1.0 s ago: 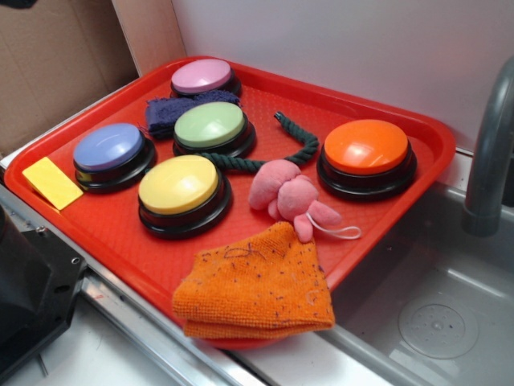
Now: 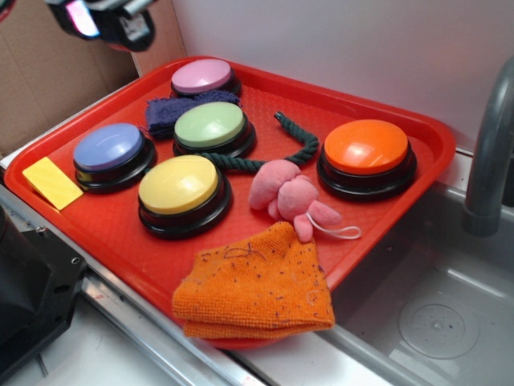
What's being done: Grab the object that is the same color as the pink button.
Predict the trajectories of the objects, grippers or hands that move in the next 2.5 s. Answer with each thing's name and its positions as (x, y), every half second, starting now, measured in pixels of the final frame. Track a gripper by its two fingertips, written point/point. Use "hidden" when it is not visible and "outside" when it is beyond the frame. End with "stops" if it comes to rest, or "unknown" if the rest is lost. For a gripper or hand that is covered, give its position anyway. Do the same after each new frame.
pink plush bunny: (290, 195) (290, 195) (290, 195) (292, 196) (293, 191) (281, 177)
robot's right gripper: (100, 43)/(139, 50) (186, 98)/(223, 105) (241, 155)/(275, 167) (258, 180)/(294, 196) (271, 193)/(296, 206) (261, 178)/(280, 189)

